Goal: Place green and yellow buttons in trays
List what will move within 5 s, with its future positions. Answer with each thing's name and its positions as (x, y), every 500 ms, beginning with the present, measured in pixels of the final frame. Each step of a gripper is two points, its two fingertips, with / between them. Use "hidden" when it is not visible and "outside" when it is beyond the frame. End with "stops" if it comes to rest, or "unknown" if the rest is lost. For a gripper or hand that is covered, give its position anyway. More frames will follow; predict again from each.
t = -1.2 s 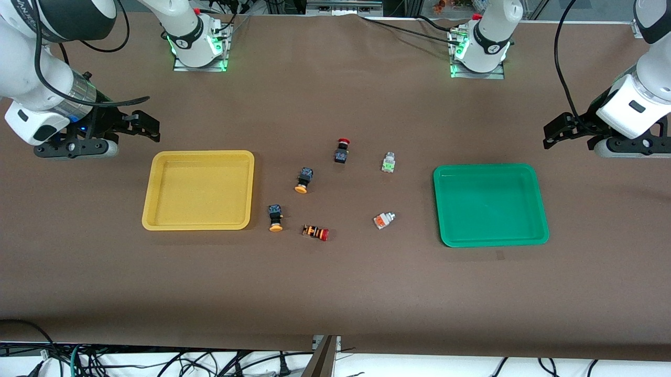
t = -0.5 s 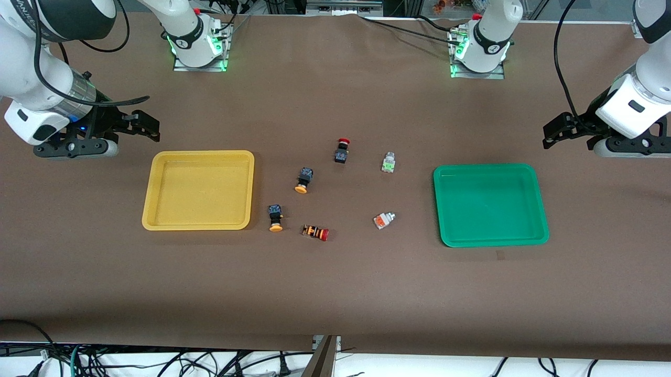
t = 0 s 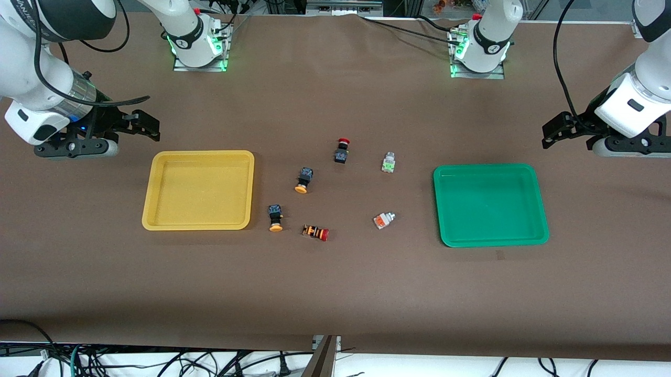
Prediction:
black button with yellow cap: (276, 218) (276, 218) (276, 218) (276, 218) (276, 218) (276, 218) (276, 218) (276, 218) (276, 218) (276, 218) (256, 214)
robot's left gripper: (545, 144)/(586, 146) (545, 144)/(586, 146) (534, 143)/(575, 146) (477, 142)/(515, 150) (434, 151)/(471, 162) (398, 188)/(430, 199) (372, 207)/(398, 222) (371, 209)/(393, 226) (374, 217)/(386, 228) (415, 211)/(426, 218) (452, 199)/(463, 206)
robot's right gripper: (119, 140)/(157, 138) (119, 140)/(158, 137) (120, 139)/(158, 137) (120, 139)/(158, 137) (120, 139)/(158, 137) (123, 139)/(161, 137) (159, 150)/(195, 147) (242, 196)/(272, 193) (264, 218)/(289, 217) (271, 220)/(284, 219) (239, 216)/(253, 214)

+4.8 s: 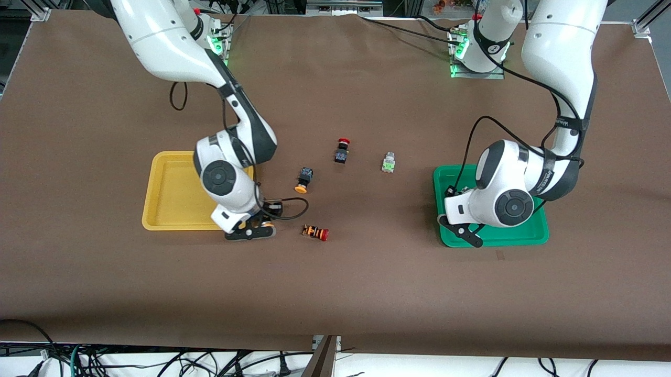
white and green button: (388, 162) (388, 162) (388, 162) hidden hidden hidden hidden hidden hidden (491, 216) (491, 216)
black button with yellow cap: (268, 216) (229, 210) (191, 204) hidden (191, 204) (191, 204) (191, 204) hidden (191, 204) stops
black button with yellow cap: (304, 180) (304, 180) (304, 180) (304, 180) (304, 180) (304, 180) (270, 184) (227, 187) stops
robot's left gripper: (452, 199)/(463, 206) (445, 196)/(462, 208) (403, 168)/(430, 180) (375, 159)/(400, 166) (381, 161)/(393, 165) (405, 165)/(417, 169) (468, 191)/(480, 198) (485, 209)/(495, 217) (471, 196)/(499, 212) (503, 174)/(546, 181) (545, 142)/(585, 142)
robot's right gripper: (258, 218)/(272, 216) (196, 211)/(210, 208) (182, 207)/(202, 204) (232, 193)/(258, 196) (283, 179)/(306, 186) (298, 177)/(314, 183) (270, 182)/(282, 184) (214, 185)/(226, 185) (210, 182)/(233, 182) (180, 173)/(213, 172) (124, 123)/(163, 120)

